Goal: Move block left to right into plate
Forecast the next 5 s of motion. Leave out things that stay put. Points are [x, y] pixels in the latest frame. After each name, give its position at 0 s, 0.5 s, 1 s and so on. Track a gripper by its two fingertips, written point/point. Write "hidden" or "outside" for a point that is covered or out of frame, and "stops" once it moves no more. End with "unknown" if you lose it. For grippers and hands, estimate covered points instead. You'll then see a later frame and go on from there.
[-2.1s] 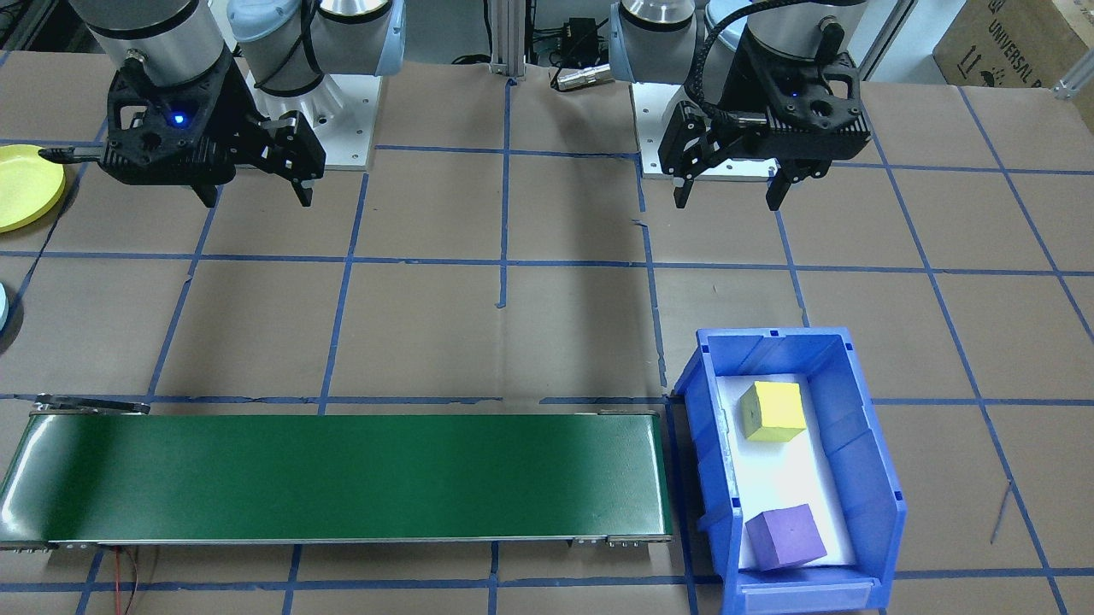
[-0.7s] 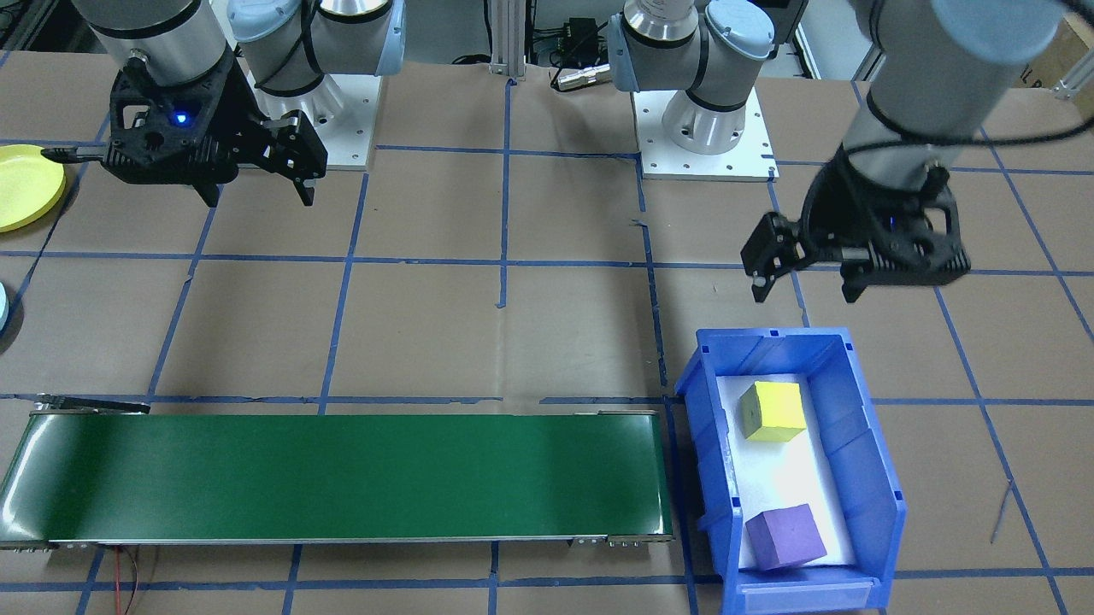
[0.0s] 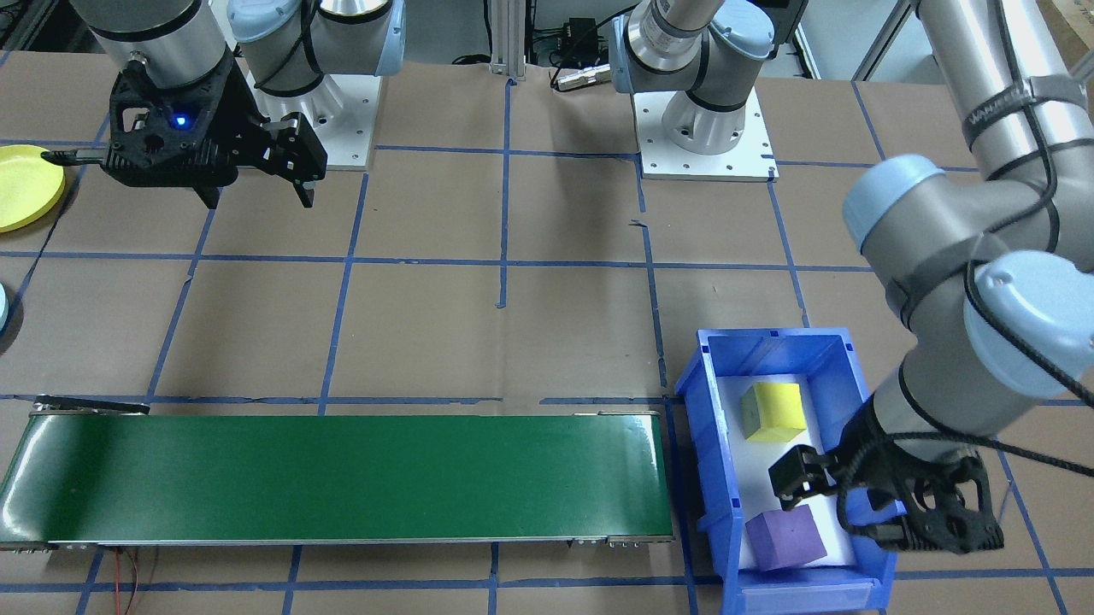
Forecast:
purple block: [786, 536] [786, 536] [786, 536] [802, 526] [821, 512] [840, 499] [717, 479] [654, 469] [598, 461] [561, 458] [533, 458]
left gripper: [212, 207]/[309, 207] [211, 207]/[309, 207] [210, 208]/[308, 208] [209, 207]/[307, 207] [208, 206]/[305, 206] [207, 205]/[304, 205] [207, 205]/[304, 205] [206, 206]/[304, 206] [205, 208]/[303, 206] [188, 213]/[286, 212] [161, 221]/[261, 221]
right gripper: [786, 504]/[880, 507] [776, 527]/[861, 528] [765, 550]/[842, 549] [774, 539]/[850, 539] [790, 518]/[865, 520] [804, 497]/[880, 500] [683, 480]/[758, 483] [621, 471]/[692, 475] [566, 464]/[631, 467] [597, 431]/[672, 438] [667, 388]/[761, 400]

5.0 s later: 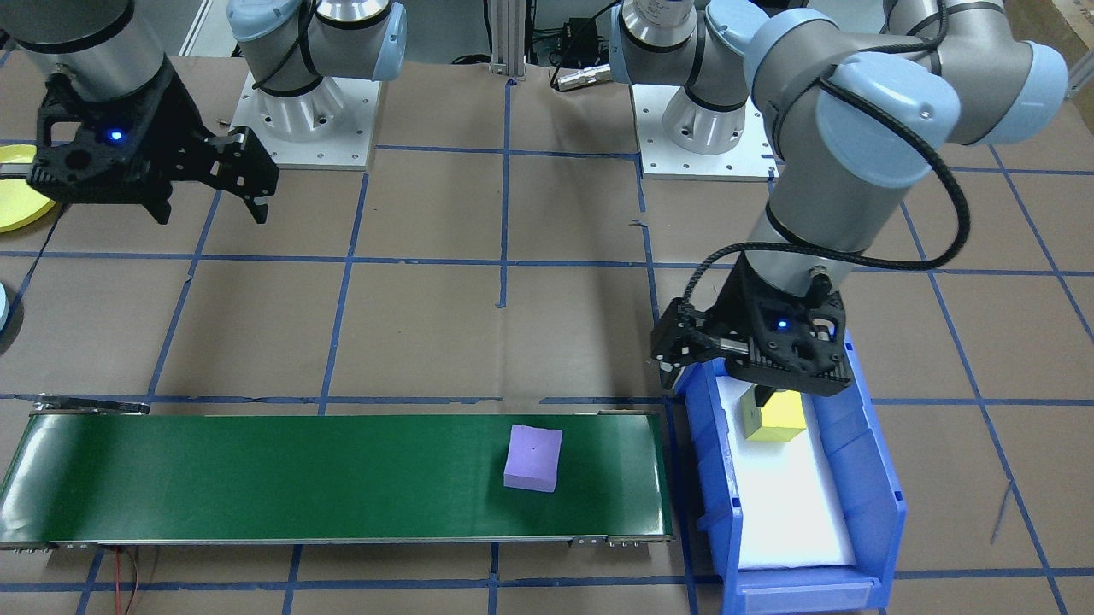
purple block: [533, 458] [504, 458] [476, 458] [448, 458] [419, 459] [392, 460] [367, 460] [337, 460] [308, 460] [278, 460] [254, 460]
yellow block: [773, 410] [773, 410] [773, 410] [773, 410] [773, 410] [780, 413] [794, 420] [735, 434] [667, 449] [600, 464] [572, 465]
left gripper: [162, 220]/[262, 220] [85, 307]/[180, 300] [70, 378]/[154, 368] [76, 414]/[155, 404] [85, 441]/[160, 432] [84, 453]/[157, 444] stops
right gripper: [667, 388]/[761, 400] [731, 380]/[815, 394] [745, 389]/[819, 400] [745, 398]/[815, 407] [743, 406]/[809, 414] [749, 413]/[815, 420] [763, 418]/[831, 425] [704, 432]/[771, 438] [637, 447]/[702, 453] [569, 462]/[633, 468] [590, 388]/[665, 393]

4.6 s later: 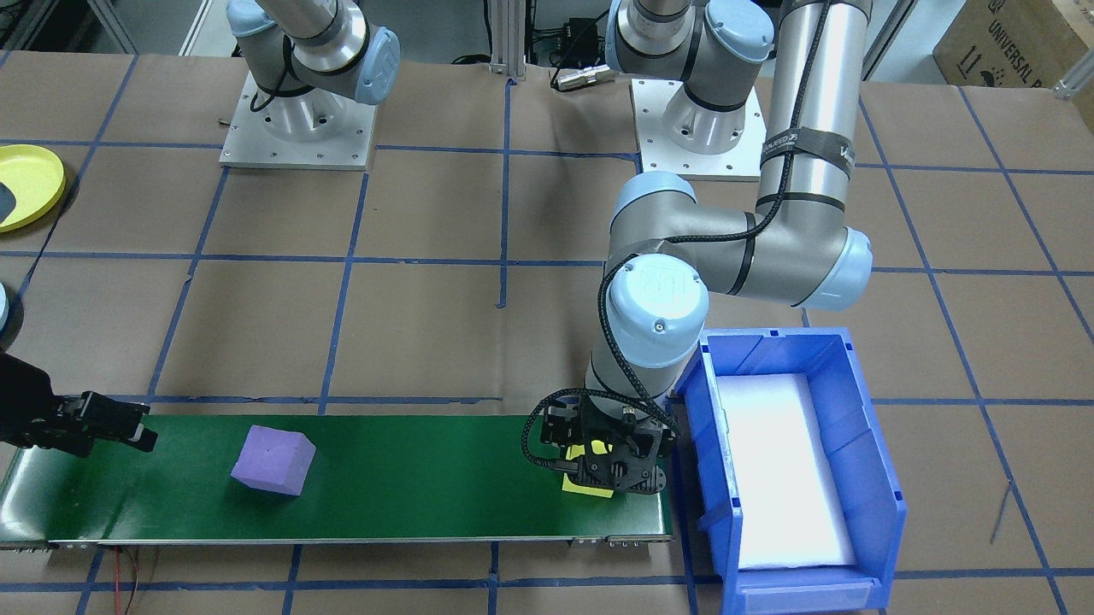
purple block: [273, 460] [250, 460] [227, 461] [195, 461] [158, 461] [128, 461] [84, 426] [43, 393] hidden hidden hidden
yellow block: [590, 466] [569, 464] [549, 462] [518, 461] [482, 462] [453, 463] [426, 463] [400, 463] [368, 463] [338, 463] [310, 463]
left gripper: [82, 453]/[154, 442] [83, 453]/[155, 444] [85, 454]/[155, 445] [104, 441]/[154, 449] [123, 428]/[153, 458] [114, 434]/[154, 473] [80, 398]/[113, 432] [48, 364]/[75, 393] outside outside outside
right gripper: [559, 465]/[622, 470] [595, 374]/[673, 379] [632, 283]/[723, 288] [660, 221]/[757, 226] [683, 202]/[780, 207] [713, 202]/[810, 207] stops

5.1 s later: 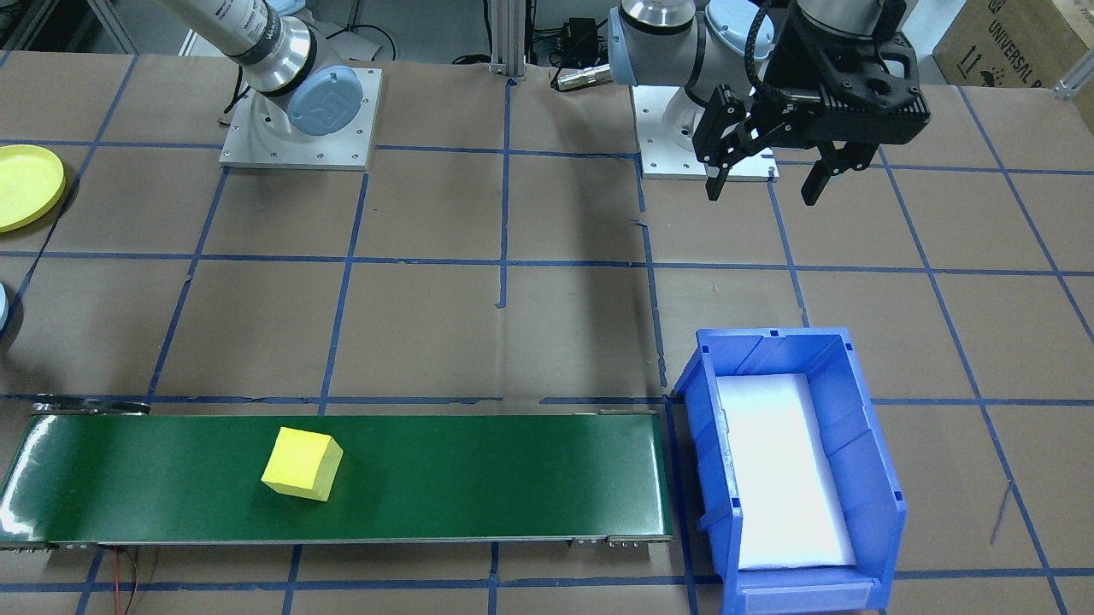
yellow block: [303, 463] [273, 463] [244, 463] [215, 463] [193, 463] [170, 463] [141, 463] hidden hidden hidden hidden
left gripper: outside outside outside [65, 419]/[99, 451] [75, 433]/[117, 468] [87, 444]/[135, 481] [104, 443]/[155, 483] outside outside outside outside

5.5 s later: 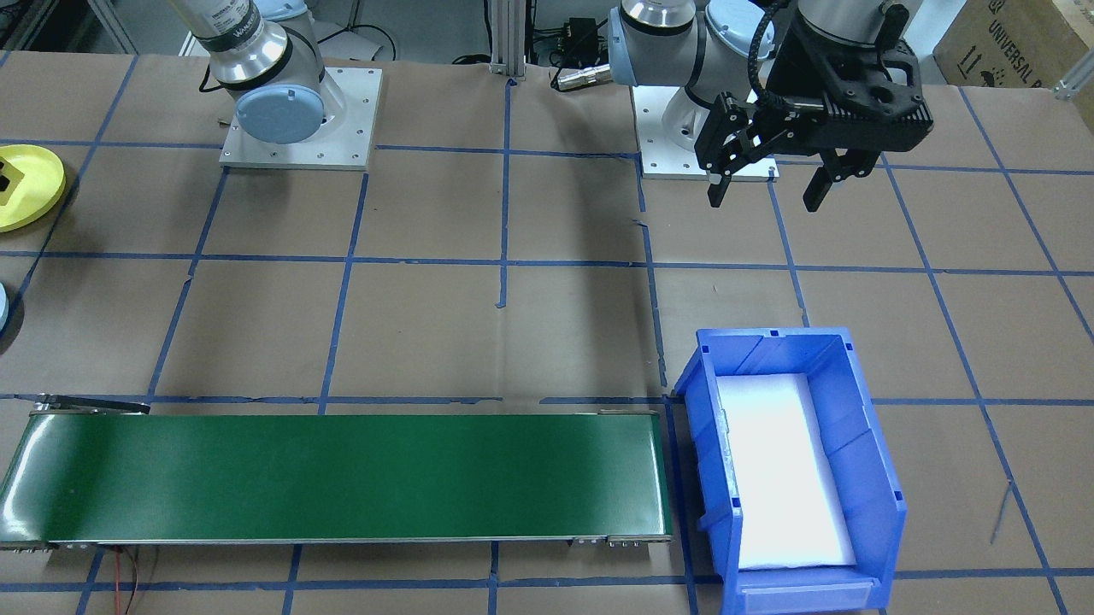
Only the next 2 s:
left gripper: [0, 162]/[7, 184] [2, 162]/[16, 184] [6, 180]/[23, 205] [71, 234]/[122, 241] [144, 290]/[232, 277]

